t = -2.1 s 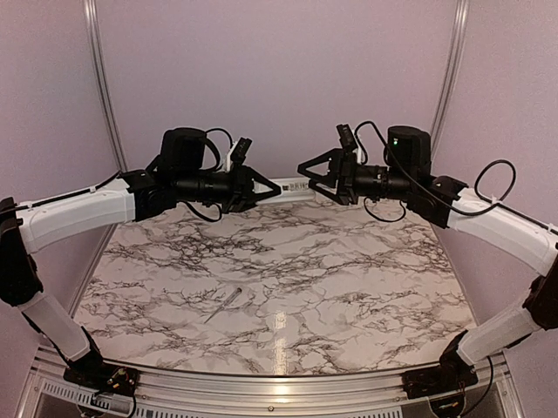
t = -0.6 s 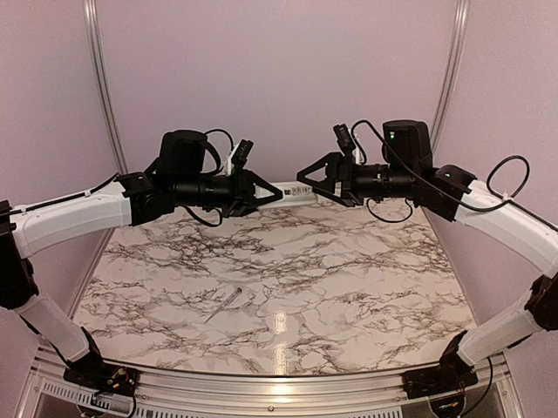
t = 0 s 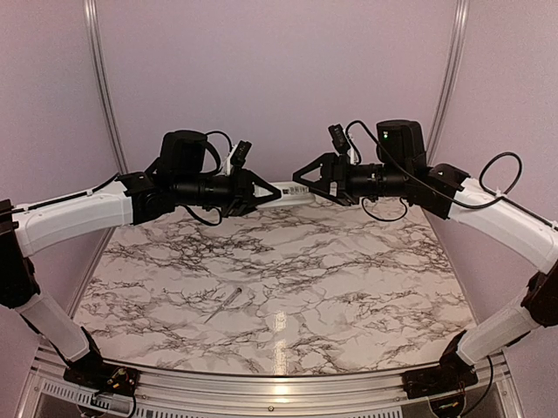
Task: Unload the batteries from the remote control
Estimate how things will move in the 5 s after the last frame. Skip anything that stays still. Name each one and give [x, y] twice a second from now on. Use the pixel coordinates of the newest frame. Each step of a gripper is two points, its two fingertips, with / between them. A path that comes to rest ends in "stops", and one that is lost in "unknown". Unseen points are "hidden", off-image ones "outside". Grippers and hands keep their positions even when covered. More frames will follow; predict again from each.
white remote control: [282, 194] [282, 192] [286, 194] [288, 197] [287, 203] [286, 204] [288, 205] [286, 204] [282, 205] [285, 206] [288, 203]
robot's right gripper: [294, 178]/[309, 188] [290, 174]/[305, 184] [286, 178]/[296, 190] [297, 178]/[312, 189] [294, 184]/[316, 198] [295, 184]/[317, 199] [293, 184]/[314, 199] [291, 184]/[312, 199] [285, 185]/[307, 200] [280, 185]/[292, 201] [286, 179]/[304, 194]

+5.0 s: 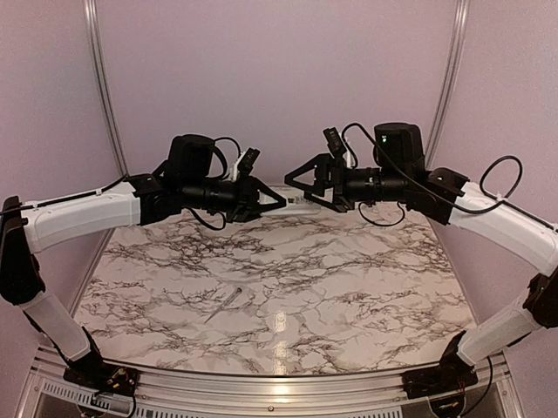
white remote control: [288, 203] [287, 204] [287, 204] [283, 206] [279, 208] [278, 209] [276, 209] [274, 208] [273, 204] [274, 200] [276, 198]
robot's left gripper: [281, 207]/[285, 204] [280, 209]/[284, 205] [280, 208]/[284, 205] [278, 210]/[282, 206] [273, 213]/[278, 209] [270, 214]/[275, 211] [271, 215]/[276, 211] [270, 212]/[274, 208] [269, 208]/[273, 204] [269, 203]/[273, 199] [272, 203]/[276, 199]
robot's right gripper: [287, 179]/[306, 194] [290, 185]/[313, 198] [290, 186]/[314, 199] [285, 190]/[309, 203] [278, 196]/[303, 207] [276, 198]/[299, 210] [284, 195]/[301, 210] [288, 190]/[299, 206] [292, 184]/[298, 202] [296, 178]/[298, 195] [305, 178]/[303, 195]

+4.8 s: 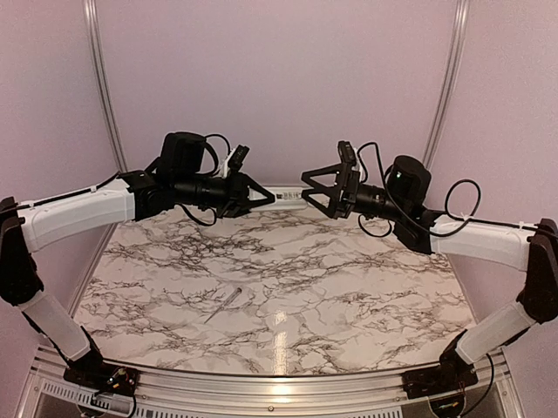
white remote control: [276, 199] [277, 196] [282, 193] [288, 193] [289, 187] [289, 182] [288, 182] [285, 181] stops
robot's left gripper: [271, 203]/[275, 199] [273, 200]/[276, 197] [275, 197]/[278, 195] [278, 198]/[281, 196] [281, 188]/[284, 186] [280, 187]/[283, 184] stops
robot's right gripper: [302, 178]/[302, 195] [310, 175]/[305, 192] [313, 176]/[302, 193] [311, 178]/[300, 196] [316, 145]/[321, 162] [293, 163]/[314, 175] [292, 162]/[315, 173] [290, 162]/[313, 172] [285, 164]/[310, 171] [278, 168]/[305, 175] [279, 164]/[305, 173]

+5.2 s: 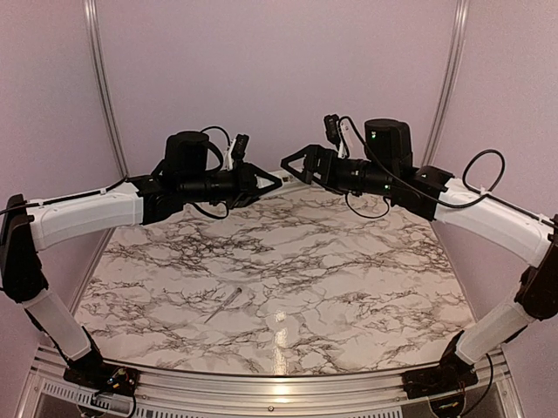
white remote control: [282, 183] [281, 181] [281, 180] [282, 180] [282, 178] [282, 176] [282, 176] [282, 176] [282, 178] [281, 186] [278, 194]
robot's left gripper: [278, 187]/[281, 183] [277, 186]/[281, 182] [277, 185]/[280, 181] [277, 185]/[281, 182] [277, 182]/[280, 180] [276, 181]/[279, 178] [276, 181]/[279, 178] [276, 181]/[279, 179] [276, 183]/[279, 181] [276, 190]/[280, 189] [274, 199]/[279, 198]
robot's right gripper: [281, 164]/[306, 174] [288, 160]/[305, 174] [291, 156]/[304, 173] [297, 157]/[306, 174] [304, 154]/[307, 171] [306, 152]/[307, 169] [306, 152]/[307, 169] [306, 153]/[307, 169] [307, 155]/[308, 172] [306, 161]/[308, 180] [303, 169]/[307, 188]

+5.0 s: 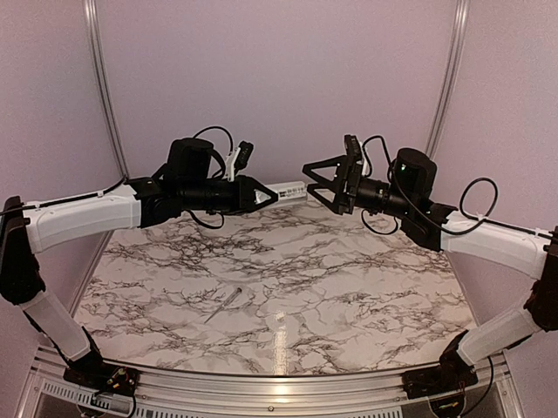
white remote control: [277, 195] [281, 204] [281, 214] [278, 238] [276, 281] [278, 290] [281, 299] [278, 300] stops
robot's left gripper: [273, 200]/[277, 199] [278, 209]/[283, 208] [278, 210]/[282, 209] [272, 243]/[276, 242] [270, 282]/[274, 280] [275, 296]/[279, 293] [273, 300]/[283, 294] [263, 302]/[279, 296] [249, 289]/[273, 287] [231, 267]/[259, 273] [211, 287]/[232, 299]
robot's right gripper: [303, 170]/[307, 189] [292, 190]/[294, 210] [289, 192]/[295, 210] [300, 188]/[318, 201] [314, 209]/[334, 221] [316, 218]/[336, 230] [315, 222]/[336, 234] [314, 223]/[336, 235] [311, 223]/[333, 235] [313, 217]/[336, 228] [319, 222]/[341, 233]

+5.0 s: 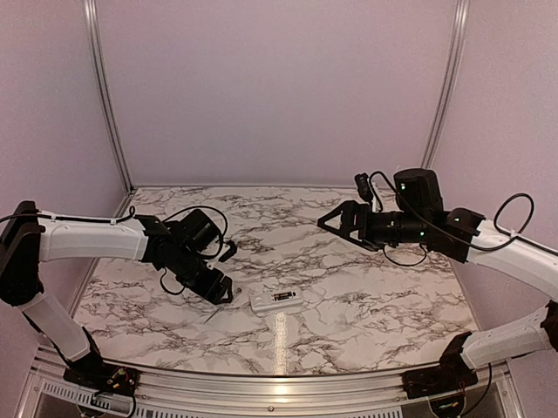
thin clear-handled screwdriver: [224, 305] [224, 305] [224, 305] [228, 304] [235, 294] [249, 266] [263, 246] [274, 245] [280, 246] [283, 247] [284, 247]
robot's left gripper: [210, 289]/[231, 300] [214, 300]/[228, 309] [217, 307]/[226, 313] [225, 308]/[227, 310] [235, 292]/[238, 293] [247, 261]/[249, 263] [262, 244]/[263, 248] [269, 239]/[270, 243] [275, 243]/[275, 247] [279, 245]/[279, 249] [279, 249]/[280, 253]
robot's right gripper: [319, 222]/[341, 233] [312, 228]/[335, 238] [309, 226]/[332, 236] [306, 228]/[329, 236] [307, 236]/[330, 243] [305, 238]/[324, 253] [297, 233]/[315, 259] [282, 236]/[301, 265] [278, 233]/[290, 254] [282, 237]/[289, 248] [280, 239]/[286, 247]

